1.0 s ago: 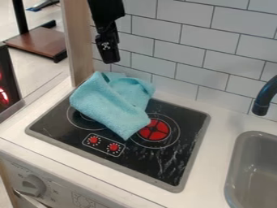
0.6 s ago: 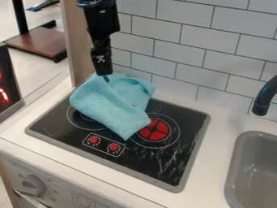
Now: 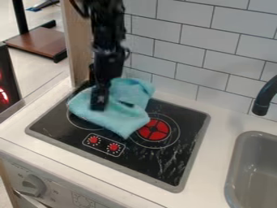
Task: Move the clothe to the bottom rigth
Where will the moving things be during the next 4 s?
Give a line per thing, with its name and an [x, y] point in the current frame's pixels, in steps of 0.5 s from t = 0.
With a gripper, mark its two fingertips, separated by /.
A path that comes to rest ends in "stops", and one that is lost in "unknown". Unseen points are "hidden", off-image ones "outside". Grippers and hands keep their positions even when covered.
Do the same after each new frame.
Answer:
light blue cloth: [113, 106] [115, 100] [123, 107] [146, 129] [156, 154] [156, 158] [158, 159] stops
black robot gripper: [98, 110]/[103, 92] [101, 107]/[106, 92] [108, 115]/[113, 99] [127, 136]/[132, 119] [132, 163]/[138, 142] [132, 164]/[140, 142] [140, 147]/[147, 122] [136, 129]/[143, 105] [135, 125]/[142, 102]

